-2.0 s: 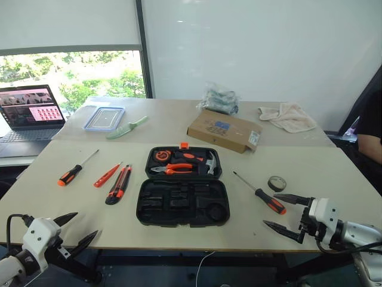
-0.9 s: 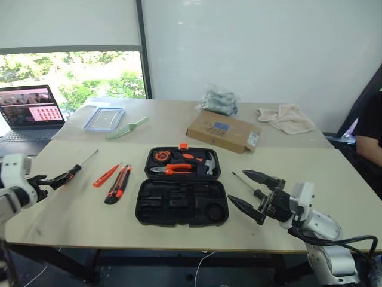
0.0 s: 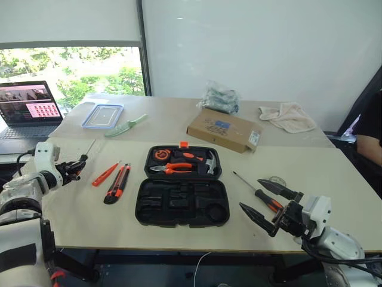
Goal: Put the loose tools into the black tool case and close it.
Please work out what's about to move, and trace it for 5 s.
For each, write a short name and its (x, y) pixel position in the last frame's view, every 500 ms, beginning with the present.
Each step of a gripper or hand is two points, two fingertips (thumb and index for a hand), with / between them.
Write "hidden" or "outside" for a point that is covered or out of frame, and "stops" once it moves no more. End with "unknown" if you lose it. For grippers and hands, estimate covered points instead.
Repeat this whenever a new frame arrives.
black and orange screwdriver: (81, 163) (162, 175) (176, 184) (175, 184) stops
black and orange screwdriver: (266, 197) (266, 197) (266, 197) (266, 197) (266, 197) (266, 197) (266, 197) (266, 197) (266, 197) (266, 197) (227, 176)
left gripper: (84, 160)/(86, 163) (156, 172)/(155, 180) (169, 178)/(167, 186) (168, 178)/(166, 193) (178, 179)/(178, 182) (175, 181)/(175, 184) (174, 184)/(174, 188) (122, 193)/(129, 213) (121, 201)/(128, 226) (135, 200)/(142, 227) (134, 197)/(143, 221)
right gripper: (257, 180)/(239, 203) (267, 181)/(251, 205) (270, 185)/(252, 208) (269, 185)/(251, 207) (269, 184)/(251, 206) (269, 185)/(250, 206) (269, 187)/(251, 207) (315, 227)/(296, 249) (281, 191)/(266, 208) (277, 199)/(270, 207) (235, 175)/(234, 187)
human hand: outside (7, 144)/(11, 141) (9, 148)/(16, 147) (11, 147)/(18, 145) (13, 148)/(21, 146) outside outside outside outside outside outside

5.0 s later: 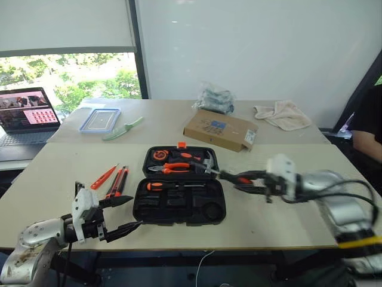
black and orange screwdriver: (227, 176) (203, 185) (199, 191) (196, 194) stops
orange voltage tester pen: (106, 176) (106, 176) (106, 176) (106, 176) (106, 176) (106, 176) (105, 176) (104, 175) (103, 174) (125, 172) (160, 192)
left gripper: (134, 197)/(143, 221) (131, 200)/(141, 223) (128, 202)/(138, 226) (126, 205)/(136, 227) (124, 206)/(135, 228) (103, 210)/(117, 229) (77, 209)/(92, 222) (93, 189)/(97, 200) (105, 173)/(100, 181) (127, 167)/(128, 174) (158, 187)/(157, 195)
right gripper: (235, 175)/(234, 187) (214, 178)/(213, 190) (212, 179)/(213, 192) (206, 176)/(208, 189) (193, 189)/(193, 194) (197, 185)/(196, 194) (217, 172)/(214, 190) (233, 162)/(223, 182) (247, 155)/(231, 178) (250, 161)/(235, 184) (250, 166)/(235, 190)

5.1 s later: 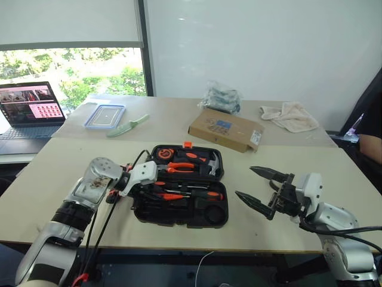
left gripper: (165, 191)/(162, 200) (164, 191)/(162, 200) (162, 188)/(162, 203) (166, 190)/(165, 196) (165, 195)/(164, 198) (169, 198)/(168, 201) (168, 194)/(167, 197) (171, 192)/(170, 195) (168, 190)/(167, 193) (168, 190)/(167, 193) (90, 193)/(106, 202)
right gripper: (249, 167)/(235, 191) (250, 169)/(236, 193) (250, 168)/(236, 191) (249, 169)/(235, 192) (248, 170)/(235, 193) (248, 170)/(235, 193) (247, 172)/(233, 195) stops

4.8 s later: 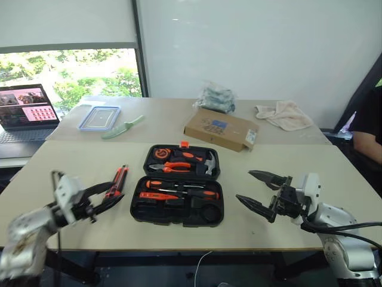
orange voltage tester pen: (160, 196) (168, 193) (162, 196) (163, 195) stops
orange and black utility knife: (119, 185) (119, 185) (119, 185) (144, 196) (169, 207) (169, 207) (169, 209) stops
left gripper: (116, 183)/(125, 194) (52, 207)/(78, 215) (112, 178)/(130, 184) (140, 189)/(149, 201) (168, 200)/(168, 219) (168, 200)/(167, 218) (170, 202)/(169, 214) (173, 206)/(171, 210) (166, 200)/(166, 208) (153, 190)/(156, 206) (141, 181)/(147, 204)
right gripper: (248, 172)/(236, 195) (241, 173)/(231, 199) (239, 174)/(229, 200) (242, 176)/(232, 202) (245, 179)/(235, 204) (246, 178)/(234, 203) (246, 177)/(234, 203) (246, 177)/(234, 202) (259, 179)/(246, 202) (280, 182)/(265, 202) (301, 185)/(284, 202)

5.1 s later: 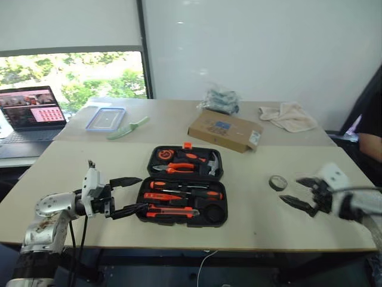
black and orange screwdriver: (177, 185) (177, 185) (177, 185) (177, 185) (177, 185) (177, 186) (177, 187) (182, 195) stops
black and orange screwdriver: (199, 194) (199, 194) (199, 194) (199, 194) (199, 194) (199, 194) (200, 194) (205, 203) stops
orange voltage tester pen: (166, 196) (166, 196) (166, 196) (166, 196) (166, 196) (166, 197) (167, 199) (171, 208) stops
orange and black utility knife: (171, 211) (171, 211) (171, 211) (171, 211) (171, 211) (172, 212) (173, 214) (178, 225) stops
roll of black tape: (278, 184) (283, 184) (224, 190) (218, 205) (220, 213) (220, 213) (220, 213) (226, 224) stops
black tool case: (186, 187) (186, 187) (186, 187) (186, 187) (186, 187) (186, 188) (186, 188) (191, 197) stops
left gripper: (143, 180)/(149, 204) (149, 185)/(155, 209) (149, 190)/(152, 216) (143, 189)/(149, 214) (137, 188)/(144, 212) (140, 183)/(145, 197) (149, 180)/(148, 185) (154, 187)/(152, 192) (127, 183)/(141, 188) (153, 173)/(155, 177) (154, 173)/(154, 177)
right gripper: (295, 181)/(279, 196) (279, 181)/(274, 190) (226, 190)/(221, 199) (221, 198)/(220, 212) (224, 196)/(230, 216) (229, 185)/(231, 198) (223, 181)/(223, 185) (230, 190)/(231, 194) (243, 174)/(233, 184) (228, 172)/(225, 177) (222, 172)/(221, 176)

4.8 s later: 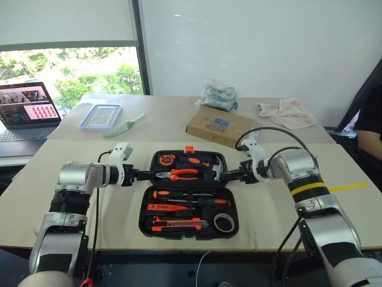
black tool case: (190, 196) (187, 194) (189, 201) (191, 209) (195, 215) (193, 210) (190, 203) (189, 200) stops
left gripper: (156, 173)/(156, 177) (151, 173)/(150, 176) (141, 180)/(143, 188) (131, 186)/(135, 200) (124, 185)/(129, 197) (147, 184)/(146, 189) (150, 182)/(150, 185) (170, 179)/(170, 182) (188, 180)/(188, 183) stops
right gripper: (222, 173)/(221, 178) (221, 170)/(220, 174) (233, 179)/(232, 190) (246, 187)/(243, 206) (254, 214)/(252, 234) (230, 231)/(229, 236) (228, 211)/(227, 214) (229, 217)/(229, 219) (220, 222)/(219, 225) (209, 219)/(208, 222) (205, 219)/(204, 222)

